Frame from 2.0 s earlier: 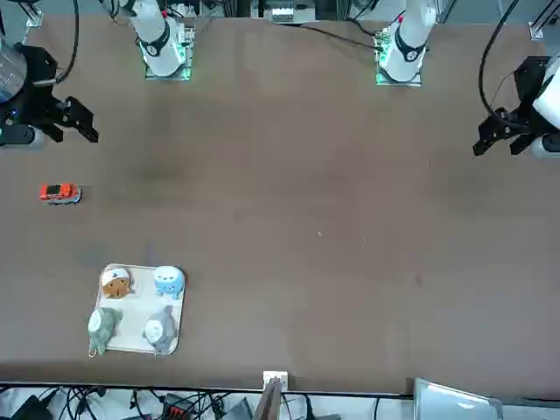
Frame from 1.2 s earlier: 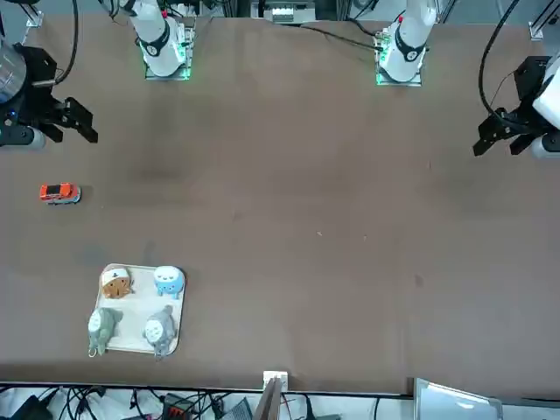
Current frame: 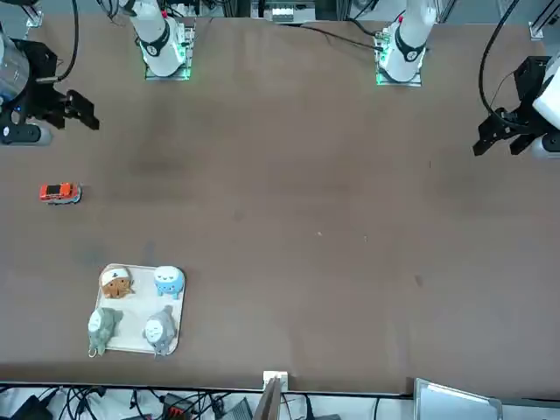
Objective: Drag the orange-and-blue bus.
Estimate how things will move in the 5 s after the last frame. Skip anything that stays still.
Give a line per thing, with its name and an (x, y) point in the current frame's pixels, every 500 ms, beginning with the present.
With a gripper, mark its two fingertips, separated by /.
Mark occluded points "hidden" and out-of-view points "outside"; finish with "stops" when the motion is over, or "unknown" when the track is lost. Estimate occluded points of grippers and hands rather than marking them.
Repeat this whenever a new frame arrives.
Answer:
left gripper: (97, 128)/(62, 127) (72, 141)/(45, 129) (47, 154)/(27, 131) (29, 171)/(17, 139) (40, 189)/(38, 158) (51, 196)/(54, 168) (54, 202)/(58, 175) (59, 204)/(61, 178) (60, 203)/(64, 182) stops

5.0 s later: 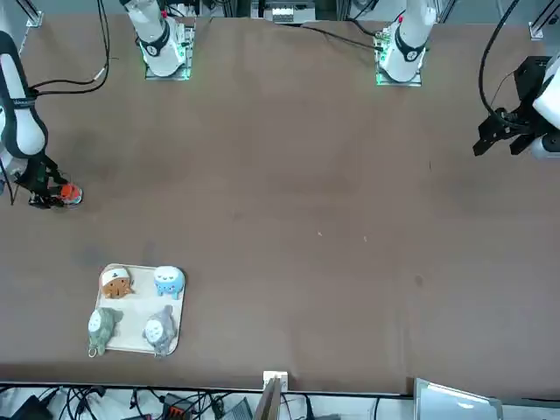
orange-and-blue toy bus: (62, 194) (78, 199) (100, 203) (116, 202) (136, 201) (150, 203) (174, 204) (189, 203) (200, 202) (209, 199) (219, 193)
left gripper: (61, 204)/(66, 184) (77, 208)/(81, 186) (99, 213)/(103, 191) (115, 213)/(119, 191) (135, 212)/(138, 190) (149, 213)/(153, 192) (172, 215)/(175, 192) (188, 214)/(191, 191) (199, 213)/(202, 190) (207, 210)/(211, 187) (217, 205)/(220, 182)

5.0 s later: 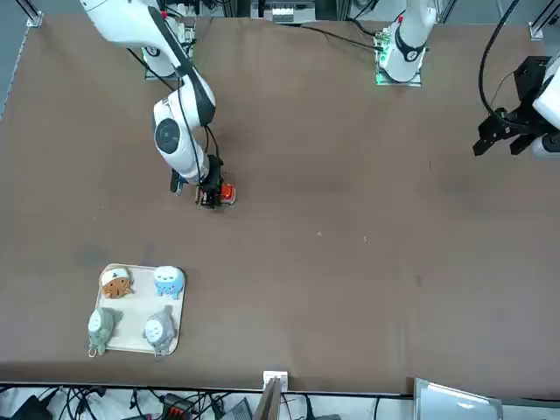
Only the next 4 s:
left gripper: (217, 205)/(220, 182) (217, 210)/(222, 178) (214, 209)/(220, 177) (200, 194)/(207, 165) (178, 191)/(178, 160) (137, 175)/(143, 159) (101, 157)/(109, 150) (89, 147)/(68, 144) (85, 146)/(50, 149)

